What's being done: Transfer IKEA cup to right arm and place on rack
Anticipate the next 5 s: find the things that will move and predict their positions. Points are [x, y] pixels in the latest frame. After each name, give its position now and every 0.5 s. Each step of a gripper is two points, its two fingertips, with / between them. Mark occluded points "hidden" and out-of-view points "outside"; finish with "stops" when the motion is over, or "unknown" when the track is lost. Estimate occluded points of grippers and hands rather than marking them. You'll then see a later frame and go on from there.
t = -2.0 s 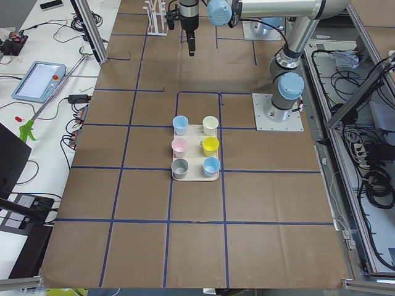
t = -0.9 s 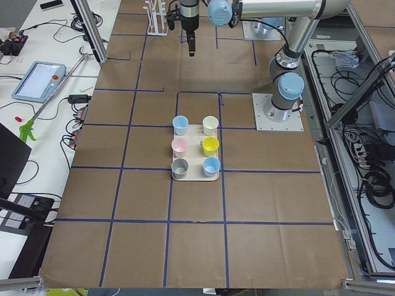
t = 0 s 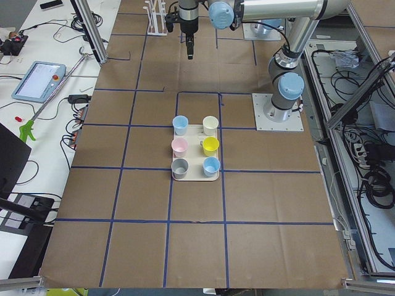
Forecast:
light blue cup: [180, 125] [180, 125] [180, 125] [180, 125] [180, 125] [180, 125] [180, 125] [176, 119] [173, 112] [169, 89] [167, 65]
robot's left gripper: [189, 70]/[189, 56] [191, 94]/[192, 79] [188, 106]/[190, 91] [185, 119]/[187, 105] [184, 124]/[186, 111] [184, 127]/[186, 113] [183, 126]/[185, 115] [181, 120]/[181, 120] [175, 112]/[175, 112] [171, 84]/[171, 83] [172, 50]/[172, 50]
robot's right gripper: outside outside outside outside outside outside outside outside/[179, 1] outside/[183, 3] outside/[187, 0] outside/[188, 5]

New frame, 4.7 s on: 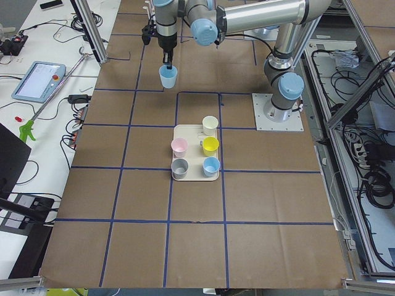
light blue cup: [168, 76] [166, 56] [164, 36] [163, 19] [173, 18] [177, 15] [180, 12] stops
robot's left gripper: [170, 66]/[170, 66] [171, 40]/[171, 40] [164, 18]/[164, 18] [169, 15]/[169, 15] [179, 16]/[179, 16] [187, 11]/[187, 11] [188, 10]/[189, 10] stops
robot's right gripper: outside/[188, 3] outside/[188, 5] outside/[189, 6] outside/[191, 8] outside/[194, 13] [181, 1]/[188, 16] [178, 2]/[185, 17] [175, 4]/[182, 19] [175, 7]/[182, 22] [174, 8]/[181, 22] [173, 9]/[179, 20]

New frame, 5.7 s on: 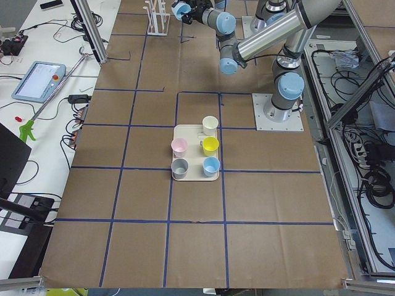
light blue cup: [181, 10] [171, 6] [161, 2] hidden hidden hidden [145, 1] [145, 2] [146, 6] [146, 10] [146, 13]
robot's left gripper: [183, 14]/[194, 5] [178, 27]/[190, 15] [165, 41]/[172, 26] [166, 54]/[169, 40] [190, 54]/[191, 41] [196, 53]/[196, 41] [201, 69]/[200, 56] [216, 91]/[215, 76] [216, 104]/[215, 90] [214, 116]/[213, 103] [210, 124]/[209, 110]
robot's right gripper: [173, 9]/[179, 19] [171, 7]/[176, 17] outside/[160, 7] outside outside outside outside [139, 2]/outside [140, 4]/[142, 0] [140, 4]/outside outside

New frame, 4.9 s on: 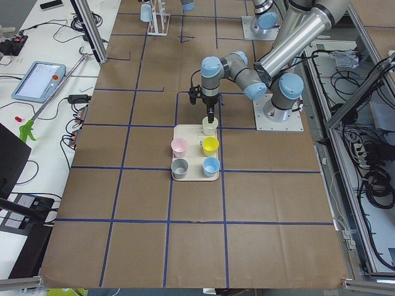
cream cup: [210, 125] [210, 125] [206, 120] [200, 113] [194, 107] [182, 66] [171, 34] [165, 19] [167, 18] [169, 17] [172, 17]
robot's left gripper: [211, 122]/[210, 109] [210, 125]/[209, 112] [210, 123]/[210, 118] [208, 120]/[208, 120] [195, 99]/[195, 99] [184, 61]/[185, 61] [176, 31]/[176, 30] [169, 15]/[169, 15] [175, 15]/[176, 15] [177, 15]/[178, 15] [181, 15]/[181, 15]
robot's right gripper: [140, 1]/outside outside outside outside outside outside outside outside/[180, 0] outside outside/[180, 2] outside/[181, 5]

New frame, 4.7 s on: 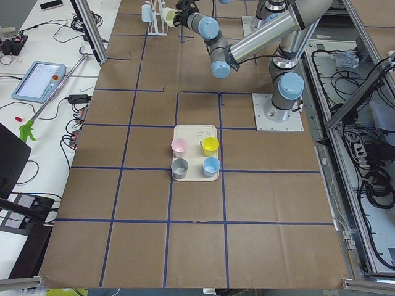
robot's left gripper: [178, 14]/[178, 14] [182, 16]/[182, 16] [183, 16]/[183, 16] [184, 15]/[184, 15] [184, 15]/[184, 15] [184, 15]/[184, 15] [184, 15]/[184, 15] [184, 14]/[184, 14] [179, 17]/[188, 10] [175, 21]/[188, 11] [165, 32]/[177, 20]
robot's right gripper: outside/[180, 3] outside/[183, 9] [179, 1]/[187, 15] [176, 5]/[184, 19] [172, 7]/[181, 21] [170, 10]/[180, 24] [170, 11]/[179, 24] [170, 14]/[177, 23] [170, 14]/[177, 23] [165, 9]/[172, 19] outside/[153, 3]

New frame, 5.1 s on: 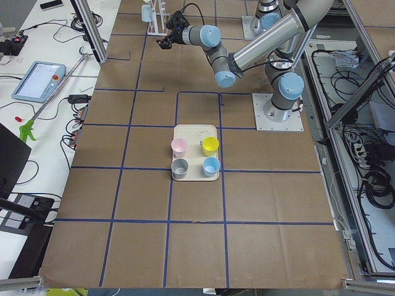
robot's left gripper: [161, 37]/[172, 25] [152, 58]/[158, 44] [163, 68]/[165, 55] [182, 61]/[182, 48] [190, 60]/[188, 47] stops

